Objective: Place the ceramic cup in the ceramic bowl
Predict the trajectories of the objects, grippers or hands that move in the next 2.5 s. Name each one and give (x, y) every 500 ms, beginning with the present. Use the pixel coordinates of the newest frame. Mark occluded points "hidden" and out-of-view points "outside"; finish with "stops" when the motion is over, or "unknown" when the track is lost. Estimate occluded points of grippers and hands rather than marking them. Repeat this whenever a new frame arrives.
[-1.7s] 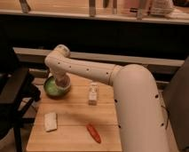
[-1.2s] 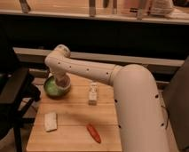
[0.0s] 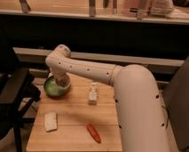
white ceramic cup: (63, 81) (63, 81) (63, 81) (63, 81) (63, 83) (63, 85)

